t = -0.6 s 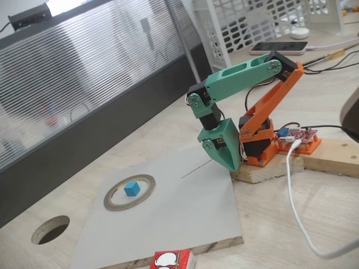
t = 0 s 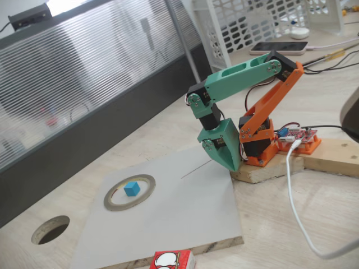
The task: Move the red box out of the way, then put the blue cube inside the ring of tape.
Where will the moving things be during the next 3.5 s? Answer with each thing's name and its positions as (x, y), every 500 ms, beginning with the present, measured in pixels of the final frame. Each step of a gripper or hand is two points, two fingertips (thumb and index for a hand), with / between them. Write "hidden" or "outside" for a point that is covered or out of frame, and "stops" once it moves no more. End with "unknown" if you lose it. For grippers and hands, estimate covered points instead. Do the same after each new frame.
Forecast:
green robot gripper: (234, 171)/(237, 170) (234, 171)/(237, 170) (230, 169)/(233, 169) (211, 159)/(214, 159) (219, 154)/(222, 154) stops
human hand: outside outside outside outside outside (330, 73)/(358, 51) (333, 45)/(356, 24) outside

